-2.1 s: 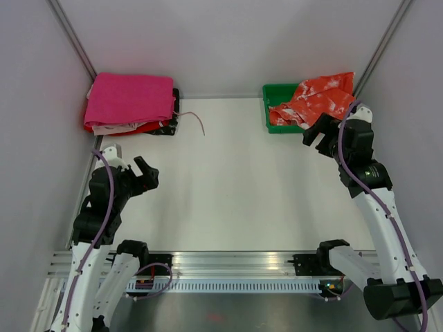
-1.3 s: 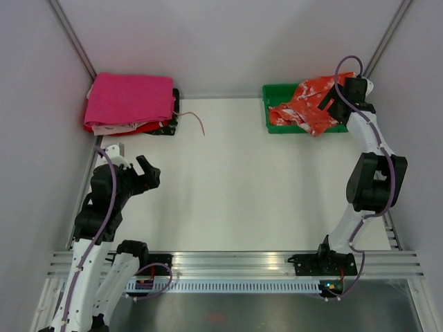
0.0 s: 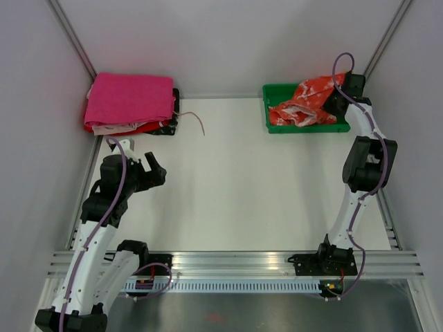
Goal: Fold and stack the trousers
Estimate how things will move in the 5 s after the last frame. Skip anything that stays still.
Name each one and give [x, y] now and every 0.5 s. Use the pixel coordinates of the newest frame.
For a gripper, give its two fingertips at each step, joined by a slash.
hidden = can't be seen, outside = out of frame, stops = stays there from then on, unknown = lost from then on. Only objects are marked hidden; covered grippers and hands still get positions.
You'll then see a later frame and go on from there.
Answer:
red and white tie-dye trousers: [314, 104] [278, 140] [243, 175] [242, 183] [249, 186] [255, 189] [207, 179] [202, 188] [233, 193] stops
green plastic tray: [306, 108] [304, 113] [303, 118] stops
robot's left gripper: [142, 176]/[164, 171] [137, 174]/[161, 168] [130, 174]/[154, 167] [148, 171]/[169, 166] [215, 160]/[237, 159] [241, 164]/[241, 164] [162, 136]/[162, 136] [164, 143]/[164, 143] [172, 164]/[196, 159] [160, 170]/[180, 159] [171, 171]/[172, 171]
robot's right gripper: [323, 108]/[323, 108] [270, 75]/[270, 75] [231, 166]/[231, 166] [289, 180]/[289, 180] [302, 204]/[302, 204] [299, 202]/[299, 202] [258, 165]/[258, 165] [266, 161]/[266, 161] [303, 175]/[303, 175] [300, 180]/[300, 180] [299, 178]/[299, 178]

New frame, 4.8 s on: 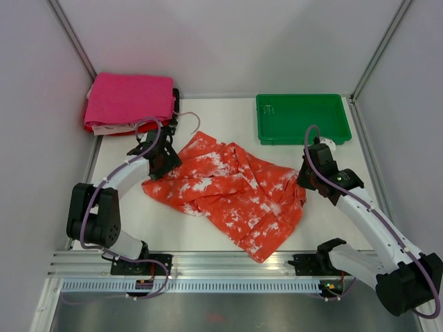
red and white tie-dye trousers: [232, 193] [226, 191] [202, 179] [219, 187] [222, 185] [221, 186] [220, 187] [220, 187] [220, 187] [217, 178] [225, 188]
robot's left gripper: [163, 175]/[179, 165] [152, 162]/[152, 162] [44, 150]/[44, 150] [142, 171]/[143, 171] [131, 174]/[153, 161] [142, 173]/[158, 157] [159, 166]/[176, 155] [147, 167]/[166, 157] [158, 166]/[158, 166] [152, 112]/[152, 112] [136, 153]/[154, 142]
robot's right gripper: [299, 179]/[299, 179] [295, 170]/[295, 170] [268, 133]/[268, 133] [293, 184]/[293, 184] [296, 159]/[296, 159] [294, 177]/[294, 177] [291, 180]/[291, 180] stops

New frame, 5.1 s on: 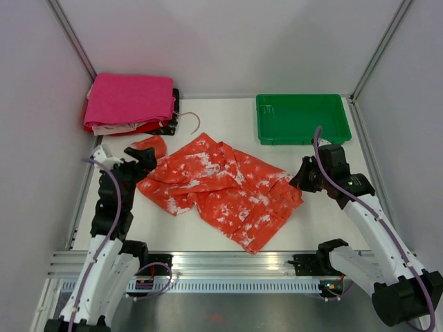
red and white tie-dye trousers: [226, 190] [226, 190] [226, 190] [226, 190] [223, 192] [226, 193] [235, 181] stops
robot's left gripper: [134, 159]/[151, 147] [191, 157]/[210, 148] [215, 163]/[235, 155] [237, 149]/[237, 149] [211, 179]/[211, 179] [221, 206]/[223, 206] [206, 200]/[227, 192] [201, 214]/[222, 208] [203, 214]/[224, 209] [202, 210]/[222, 205] [200, 212]/[221, 207]
robot's right gripper: [292, 182]/[292, 182] [290, 186]/[290, 186] [290, 185]/[290, 185] [290, 189]/[290, 189] [294, 180]/[294, 180] [305, 176]/[305, 176] [301, 147]/[319, 153] [305, 160]/[324, 167] [297, 141]/[309, 152] [305, 133]/[307, 135] [318, 137]/[319, 138]

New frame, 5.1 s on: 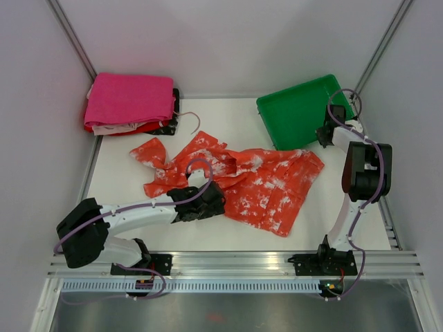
red and white tie-dye trousers: [235, 182] [235, 182] [235, 182] [235, 182] [235, 182] [235, 182] [235, 180] [242, 155] [247, 135] [230, 179] [244, 198]
green plastic tray: [305, 113] [325, 107] [320, 110] stops
robot's left gripper: [200, 212]/[221, 208] [196, 215]/[217, 210] [195, 215]/[216, 210] [187, 203]/[207, 194] [159, 175]/[177, 161] [150, 176]/[165, 159] [148, 174]/[163, 157] [154, 155]/[154, 155] [117, 94]/[117, 94] [121, 177]/[122, 176] [113, 189]/[128, 170]
robot's right gripper: [321, 138]/[321, 139] [331, 134]/[331, 135] [324, 122]/[327, 141] [326, 100]/[337, 120] [303, 173]/[318, 189] [309, 168]/[325, 182] [315, 166]/[318, 169] [319, 152]/[319, 152] [343, 85]/[343, 85] [315, 167]/[315, 167] [308, 183]/[333, 169]

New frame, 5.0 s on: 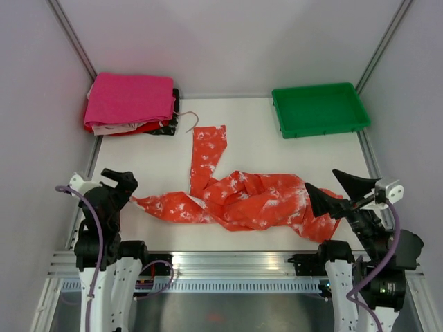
red and white tie-dye trousers: [244, 198] [240, 199] [239, 199] [239, 199] [239, 199] [239, 199] [239, 197] [232, 184] [225, 171] stops
robot's left gripper: [114, 191]/[129, 172] [114, 144]/[134, 130] [180, 153]/[201, 148] [239, 164]/[259, 167] [264, 183]/[282, 190] [258, 176]/[277, 183] [265, 175]/[265, 175] [248, 144]/[248, 144] [250, 155]/[270, 162] [254, 159]/[271, 167] [259, 161]/[259, 161]
robot's right gripper: [308, 182]/[333, 169] [316, 145]/[338, 149] [315, 165]/[334, 179] [315, 172]/[333, 187] [313, 184]/[313, 184] [308, 188]/[321, 195] [311, 187]/[327, 198] [309, 176]/[325, 188] [308, 165]/[326, 177] [311, 168]/[329, 179] [312, 168]/[330, 180]

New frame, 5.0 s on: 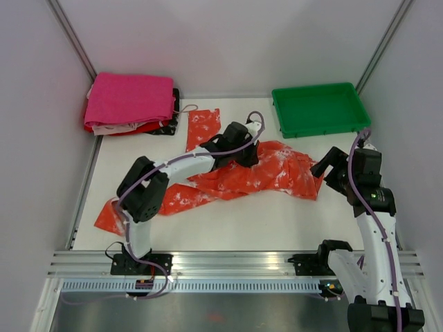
red and white tie-dye trousers: [225, 174] [252, 184] [252, 199] [253, 197] [255, 194] [260, 186] [260, 186] [260, 186] [259, 187] [257, 189] [260, 193]
robot's left gripper: [259, 162]/[259, 162] [277, 232]/[278, 237] [233, 192]/[254, 205] [193, 191]/[218, 193] [166, 188]/[188, 180] [182, 152]/[200, 142] [189, 148]/[206, 138] [205, 137]/[205, 137] [183, 103]/[183, 103] [143, 160]/[143, 160] [137, 181]/[149, 168]
robot's right gripper: [312, 168]/[330, 180] [324, 154]/[344, 169] [309, 185]/[322, 195] [316, 185]/[325, 191] [327, 171]/[329, 172] [333, 158]/[340, 163] [344, 122]/[361, 137] [345, 113]/[355, 128] [338, 107]/[348, 118] [329, 115]/[337, 125] [318, 131]/[330, 139]

